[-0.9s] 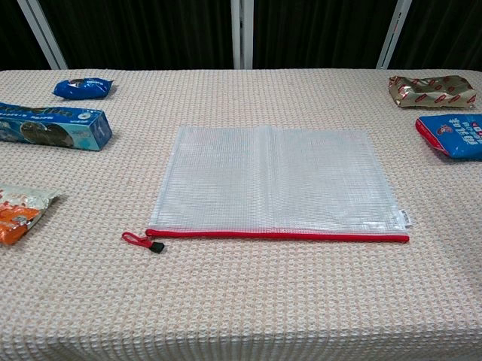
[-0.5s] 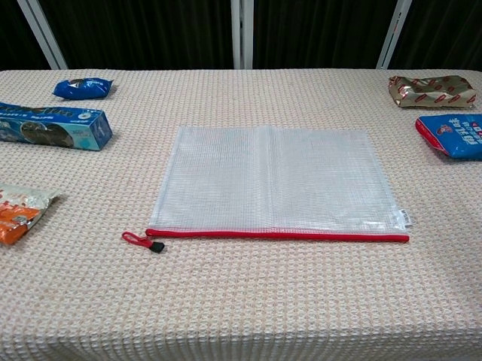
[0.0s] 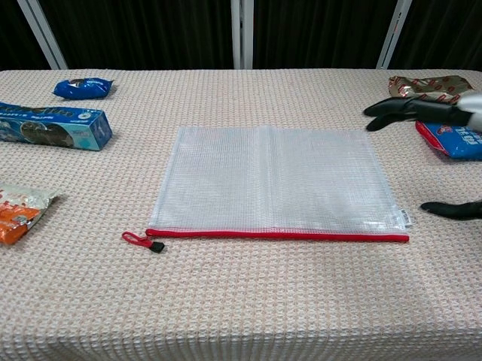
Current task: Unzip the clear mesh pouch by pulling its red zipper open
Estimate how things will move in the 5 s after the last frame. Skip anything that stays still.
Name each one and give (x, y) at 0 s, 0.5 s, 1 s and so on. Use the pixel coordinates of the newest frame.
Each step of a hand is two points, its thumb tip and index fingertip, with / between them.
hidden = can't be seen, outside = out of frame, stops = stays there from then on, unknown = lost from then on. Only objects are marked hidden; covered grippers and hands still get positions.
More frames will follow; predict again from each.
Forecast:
clear mesh pouch with red zipper: (275, 184) (275, 184) (275, 184) (275, 184) (275, 184) (275, 184) (275, 184) (275, 182) (277, 177) (280, 173) (281, 172)
left robot hand: outside outside outside outside outside outside outside outside (87, 167)/(123, 106) (127, 175)/(155, 125) (168, 177)/(188, 146)
right robot hand: (421, 206)/(367, 129) (258, 248)/(214, 185) (180, 247)/(144, 211) (142, 245)/(109, 214) (128, 247)/(104, 227) (123, 246)/(110, 236) (120, 237)/(115, 235) (117, 211)/(112, 211) (124, 159)/(118, 158) (133, 123)/(126, 121) (139, 110)/(131, 108)

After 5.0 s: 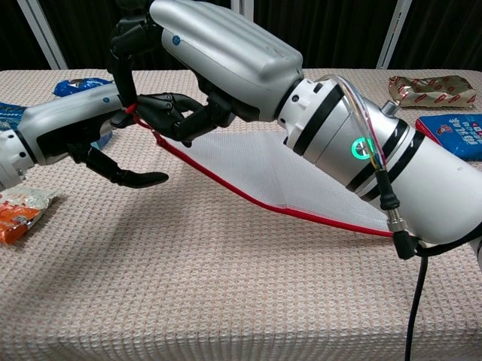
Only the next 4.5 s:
clear mesh pouch with red zipper: (281, 172) (281, 172) (282, 165) (273, 162) (265, 160) (259, 158) (246, 153) (231, 146) (223, 142) (225, 142)
left robot hand: (168, 177)/(188, 146) (187, 168)/(191, 152) (194, 154)/(188, 147) (181, 148)/(175, 141) (173, 141)/(167, 134) (163, 131)/(157, 124) (148, 121)/(141, 114) (128, 122)/(121, 116) (117, 130)/(111, 124) (120, 138)/(114, 132)
right robot hand: (139, 110)/(131, 108) (139, 106)/(132, 103) (136, 102)/(128, 101) (174, 113)/(166, 112) (201, 127)/(194, 125) (218, 134)/(211, 131) (258, 151)/(251, 147) (337, 167)/(329, 164) (401, 174)/(393, 171) (419, 171)/(412, 168)

